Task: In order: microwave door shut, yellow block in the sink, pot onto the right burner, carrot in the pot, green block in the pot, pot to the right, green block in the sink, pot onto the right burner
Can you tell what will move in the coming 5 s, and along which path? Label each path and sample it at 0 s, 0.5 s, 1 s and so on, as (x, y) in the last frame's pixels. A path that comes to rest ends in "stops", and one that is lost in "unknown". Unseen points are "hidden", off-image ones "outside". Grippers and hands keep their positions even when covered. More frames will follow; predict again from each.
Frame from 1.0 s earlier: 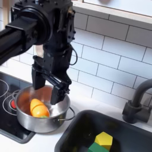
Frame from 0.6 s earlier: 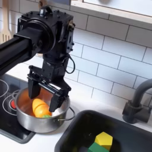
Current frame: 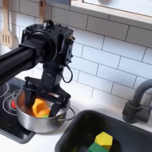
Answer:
steel pot: (43, 109) (41, 109) (34, 109) (34, 109) (26, 106) (19, 103) (11, 99) (8, 95) (5, 93) stops
orange toy carrot: (41, 109) (37, 109) (27, 108) (28, 109) (19, 106) (12, 103) (5, 99) (2, 95) (3, 93) stops
gripper: (43, 106) (37, 107) (25, 109) (29, 105) (19, 97) (12, 95) (4, 92) outside outside (1, 74) (13, 74)

